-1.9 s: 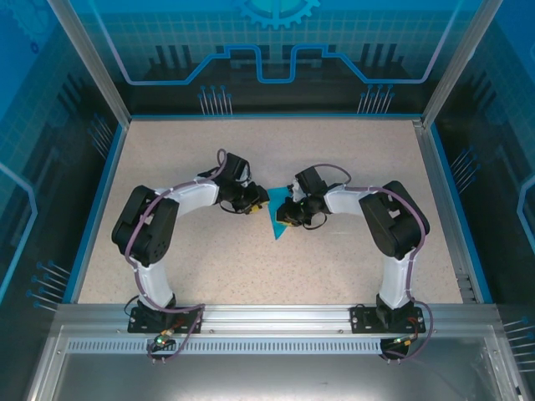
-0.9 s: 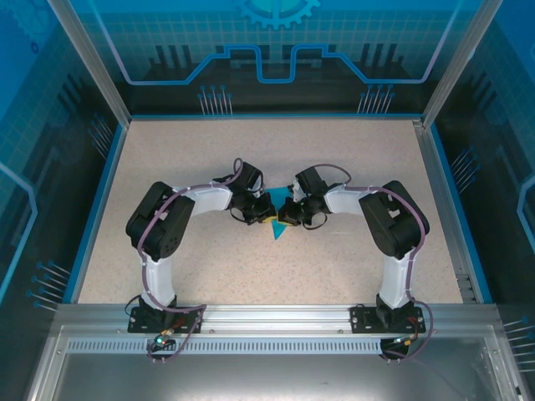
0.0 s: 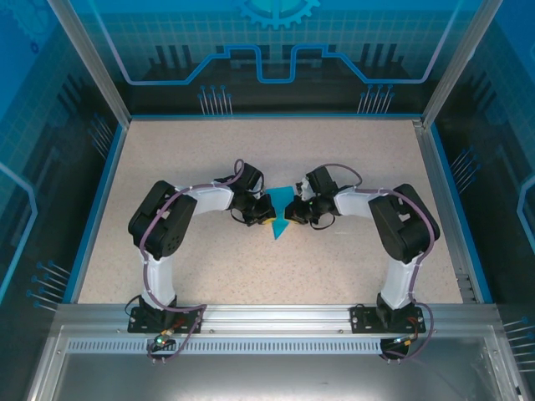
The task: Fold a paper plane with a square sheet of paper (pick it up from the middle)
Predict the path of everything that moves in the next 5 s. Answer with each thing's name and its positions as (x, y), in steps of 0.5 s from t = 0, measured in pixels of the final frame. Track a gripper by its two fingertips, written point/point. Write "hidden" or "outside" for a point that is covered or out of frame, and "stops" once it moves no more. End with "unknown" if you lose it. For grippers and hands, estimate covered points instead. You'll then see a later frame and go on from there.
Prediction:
robot's left gripper: (273, 220)/(273, 220) (273, 220)/(273, 220) (272, 220)/(273, 220) (272, 220)/(273, 220) (273, 220)/(273, 220) (272, 220)/(273, 220) (273, 220)/(273, 220) (273, 220)/(273, 220) (272, 220)/(273, 220) (271, 219)/(273, 218) (274, 237)/(274, 236)
robot's right gripper: (284, 218)/(285, 218) (288, 216)/(289, 216) (294, 210)/(294, 211) (296, 203)/(297, 203) (280, 228)/(280, 228) (278, 236)/(279, 236) (278, 237)/(279, 237) (277, 237)/(277, 237) (276, 223)/(277, 224) stops

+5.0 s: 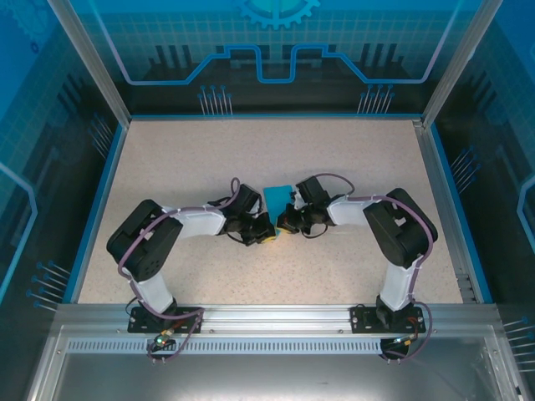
robot's left gripper: (274, 237)/(274, 237) (278, 235)/(278, 235) (277, 234)/(277, 234) (276, 234)/(276, 234) (276, 234)/(276, 234) (275, 235)/(275, 235) (274, 237)/(274, 237) (274, 237)/(274, 237) (273, 229)/(277, 228) (278, 214)/(279, 214) (269, 219)/(269, 219)
robot's right gripper: (277, 227)/(277, 227) (280, 225)/(280, 225) (280, 226)/(280, 226) (281, 227)/(281, 227) (293, 209)/(293, 209) (294, 204)/(294, 204) (277, 216)/(278, 216) (291, 207)/(291, 207) (297, 193)/(304, 196) (293, 206)/(301, 210) (291, 209)/(298, 212)

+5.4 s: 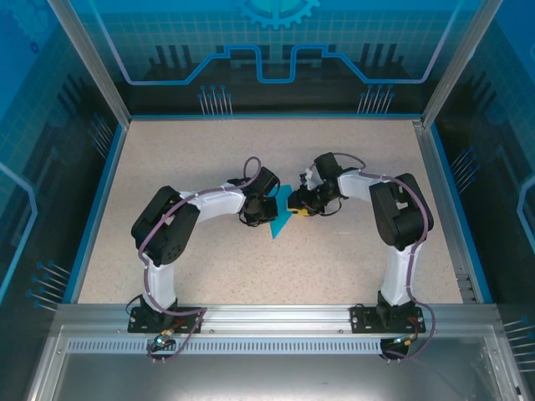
folded blue paper: (279, 208) (280, 204) (280, 198) (276, 209) (279, 215) (282, 221) (284, 223) stops
robot's left gripper: (269, 219)/(269, 219) (268, 220)/(269, 219) (252, 203)/(265, 200) (237, 214)/(258, 213) (252, 221)/(267, 228) (264, 223)/(274, 232) (267, 228)/(275, 236) (270, 230)/(274, 234) (272, 232)/(274, 233) stops
robot's right gripper: (287, 209)/(294, 212) (287, 212)/(288, 212) (289, 193)/(289, 193) (278, 211)/(278, 211) (283, 220)/(283, 220) (285, 221)/(285, 221) (283, 222)/(283, 222) (284, 221)/(284, 221) (282, 207)/(293, 215) (285, 212)/(297, 217) (284, 219)/(295, 224)

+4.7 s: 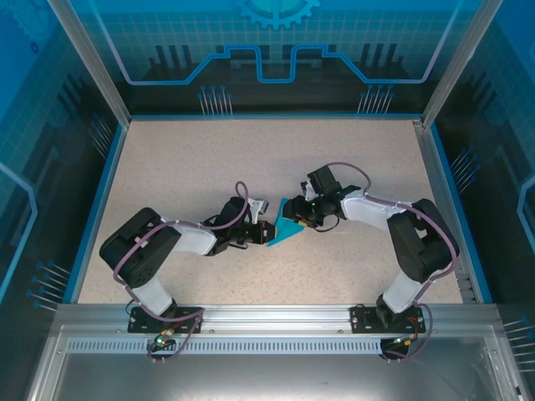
robot's left gripper: (275, 232)/(276, 232) (276, 235)/(276, 235) (275, 234)/(276, 234) (273, 233)/(273, 232) (273, 232)/(273, 232) (273, 232)/(273, 232) (269, 233)/(274, 231) (267, 227)/(274, 224) (273, 221)/(276, 220) (276, 224)/(277, 223) (277, 225)/(277, 225)

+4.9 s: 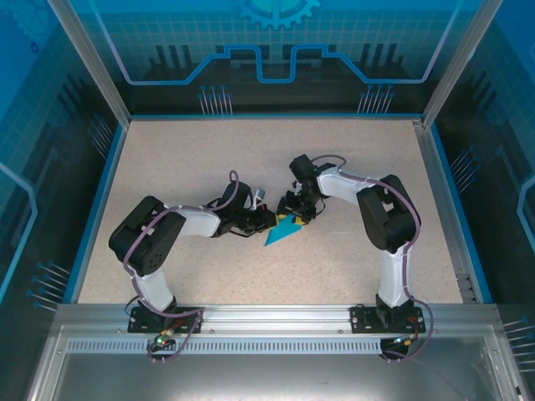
robot's right gripper: (281, 219)/(294, 223) (282, 219)/(294, 224) (282, 218)/(294, 223) (284, 220)/(294, 224) (284, 220)/(294, 225) (284, 221)/(294, 225) (284, 221)/(294, 225) (285, 221)/(294, 226) (284, 221)/(294, 226) (284, 220)/(294, 224) (282, 208)/(287, 209)

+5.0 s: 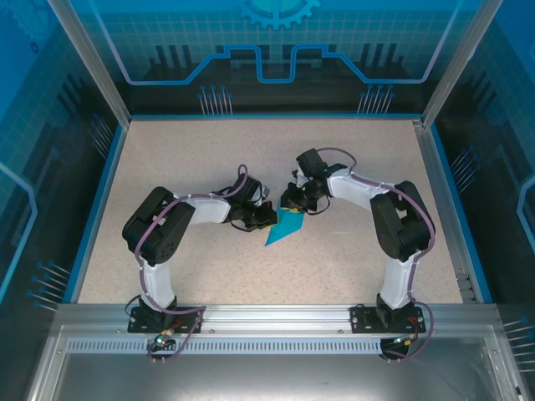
robot's right gripper: (282, 208)/(287, 210) (282, 217)/(283, 218) (286, 218)/(286, 218) (282, 206)/(282, 206) (287, 209)/(288, 209) (294, 193)/(294, 194) (288, 204)/(288, 204) (300, 192)/(301, 192) (285, 218)/(285, 218) stops

